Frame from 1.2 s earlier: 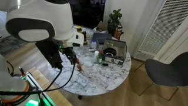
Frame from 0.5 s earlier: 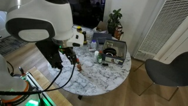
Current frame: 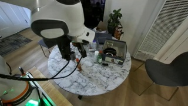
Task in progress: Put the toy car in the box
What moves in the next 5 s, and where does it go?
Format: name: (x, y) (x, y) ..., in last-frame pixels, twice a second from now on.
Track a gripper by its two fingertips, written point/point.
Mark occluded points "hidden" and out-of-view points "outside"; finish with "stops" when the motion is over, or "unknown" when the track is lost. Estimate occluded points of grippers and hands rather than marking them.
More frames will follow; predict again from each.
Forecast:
small black toy car: (105, 64) (105, 64) (105, 64) (105, 64) (105, 64) (105, 64) (105, 64) (105, 64) (105, 64) (107, 64) (109, 60)
gripper: (84, 57)/(78, 47) (95, 59)/(92, 51) (100, 62)/(99, 54) (103, 64)/(101, 56) (103, 64)/(101, 56) (105, 66)/(103, 59) (105, 68)/(104, 62) (105, 67)/(104, 63) (105, 67)/(104, 64) (106, 67)/(105, 65) (113, 64)/(112, 62)

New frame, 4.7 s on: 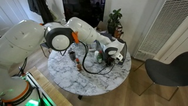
small black toy car: (108, 64) (110, 58) (112, 52) (113, 50) (115, 49) (117, 51) (119, 55) hidden hidden hidden hidden
gripper: (108, 67)/(107, 65) (115, 62)/(114, 59) (115, 52)/(114, 50) (115, 51)/(114, 49) (116, 50)/(114, 48) (118, 54)/(116, 53) (121, 56)/(118, 55) (122, 58)/(120, 57) (123, 59)/(120, 58) (124, 59)/(119, 57) (122, 54)/(115, 51)

